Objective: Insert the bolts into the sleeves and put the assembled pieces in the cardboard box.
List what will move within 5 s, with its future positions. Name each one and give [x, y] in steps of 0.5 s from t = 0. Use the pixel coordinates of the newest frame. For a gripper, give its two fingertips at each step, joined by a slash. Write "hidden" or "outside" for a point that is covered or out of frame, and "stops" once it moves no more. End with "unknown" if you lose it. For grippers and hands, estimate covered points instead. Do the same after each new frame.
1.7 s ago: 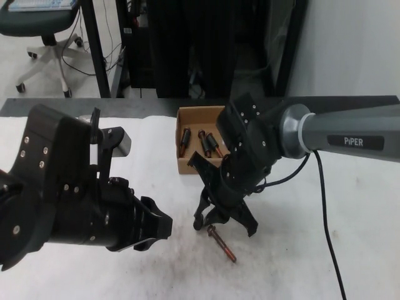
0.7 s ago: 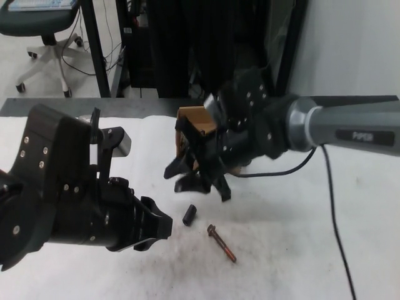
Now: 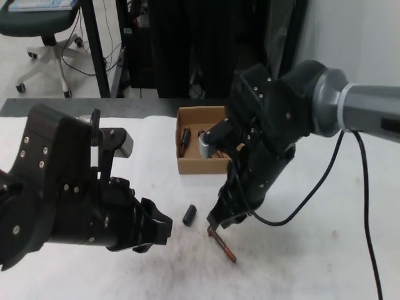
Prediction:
rusty bolt: [221, 243] [221, 243] [221, 243] [221, 243] [222, 241] [227, 229] [250, 185] [296, 159] [314, 176] [314, 184] [315, 182]
left gripper: [170, 226]/[150, 203] [169, 225]/[149, 203] [168, 224]/[148, 202] [166, 223]/[147, 202] [165, 223]/[146, 202] [165, 223]/[146, 202] [174, 193]/[155, 173] [200, 196]/[180, 180] [202, 219]/[184, 206] [196, 222]/[178, 208] [196, 222]/[178, 209]
right gripper: [212, 218]/[225, 226] [211, 233]/[225, 241] [211, 242]/[225, 250] [211, 244]/[226, 248] [214, 243]/[227, 239] [219, 227]/[227, 223] [241, 179]/[249, 174] [286, 151]/[293, 144] [304, 168]/[310, 159] [304, 177]/[311, 167] [305, 176]/[311, 166]

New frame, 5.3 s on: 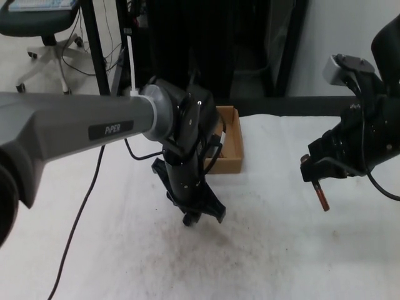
black sleeve: [189, 215] [191, 217] [188, 170] [187, 155] [194, 149] [203, 144] [209, 138] [206, 133] [205, 124] [204, 115] [202, 111]
rusty bolt: [315, 182] [315, 182] [302, 143] [279, 44] [254, 37] [228, 56] [208, 73] [208, 77] [206, 81] [205, 83] [202, 91]
left gripper: [196, 221]/[179, 209] [196, 228]/[185, 220] [193, 176]/[182, 169] [195, 163]/[184, 154] [203, 159]/[191, 148] [211, 155]/[199, 142] [217, 151]/[205, 136] [214, 144]/[202, 130] [214, 133]/[201, 121] [213, 122]/[199, 110] [212, 117]/[198, 105]
right gripper: [305, 176]/[311, 166] [305, 176]/[311, 166] [295, 135]/[300, 126] [274, 32]/[281, 24] [249, 24]/[255, 14] [223, 43]/[229, 31] [202, 59]/[208, 46] [201, 63]/[207, 49] [199, 67]/[206, 53] [197, 70]/[204, 56] [195, 77]/[202, 62]

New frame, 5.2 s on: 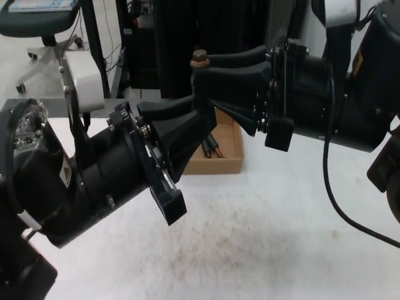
black sleeve: [201, 111] [193, 105] [192, 106] [183, 130] [186, 125] [192, 113] [195, 116] [198, 118] [197, 128] [197, 143] [197, 143]
rusty bolt: [201, 95] [193, 103] [192, 110] [183, 137] [184, 131] [191, 118] [194, 120] [196, 122] [196, 131] [196, 144] [196, 144]
left gripper: [212, 116]/[197, 104] [202, 104]/[189, 91] [202, 109]/[187, 97] [192, 134]/[180, 124] [192, 129]/[182, 121] [198, 117]/[187, 110] [200, 120]/[190, 114] [203, 122]/[192, 117] [204, 122]/[189, 116] [194, 123]/[174, 115] [155, 166]/[134, 150]
right gripper: [195, 82]/[201, 65] [194, 88]/[202, 69] [196, 85]/[203, 67] [203, 66]/[208, 51] [248, 97]/[250, 87] [287, 130]/[288, 121] [307, 137]/[307, 127] [323, 144]/[323, 133] [323, 147]/[323, 135] [326, 168]/[326, 156] [343, 221]/[343, 207]

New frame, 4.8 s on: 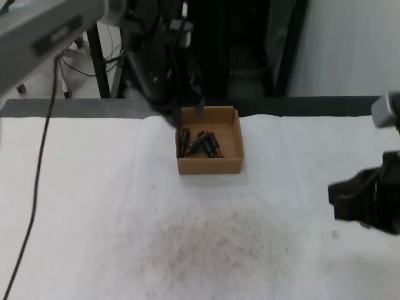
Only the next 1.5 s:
left gripper: [177, 127]/[157, 116] [121, 225]/[99, 201] [65, 261]/[37, 264] [53, 274]/[26, 282]
right gripper: [331, 200]/[330, 188] [362, 251]/[362, 236] [383, 267]/[383, 254] [383, 261]/[384, 249]

